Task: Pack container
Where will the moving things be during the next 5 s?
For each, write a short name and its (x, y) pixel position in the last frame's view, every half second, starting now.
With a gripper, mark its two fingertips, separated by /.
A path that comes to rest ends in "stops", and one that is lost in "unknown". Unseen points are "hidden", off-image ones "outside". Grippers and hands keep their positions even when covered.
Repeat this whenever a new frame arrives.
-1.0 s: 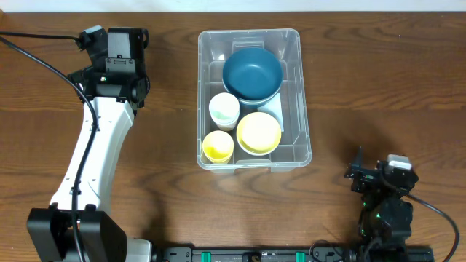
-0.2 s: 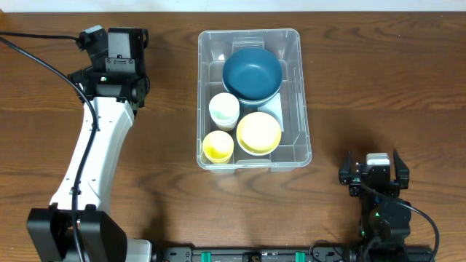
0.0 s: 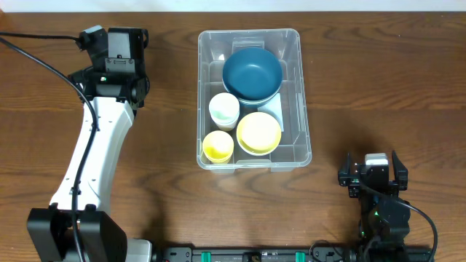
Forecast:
robot's left gripper: (80, 81)/(116, 64) (94, 89)/(131, 69) (90, 164)/(124, 137) (99, 189)/(123, 160) (120, 159)/(151, 143) (119, 165)/(152, 151) (133, 152)/(167, 144) (139, 152)/(174, 150) (145, 165)/(179, 166) (139, 169)/(174, 167) (119, 176)/(156, 168)

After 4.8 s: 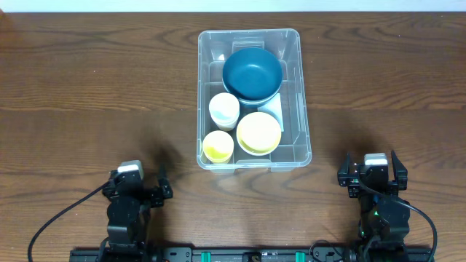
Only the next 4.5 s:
robot's left gripper: (124, 171)/(160, 165) (118, 179)/(155, 170) stops
robot's right gripper: (348, 154)/(390, 152) (348, 154)/(390, 152) (347, 154)/(389, 152) (329, 157)/(369, 149) stops

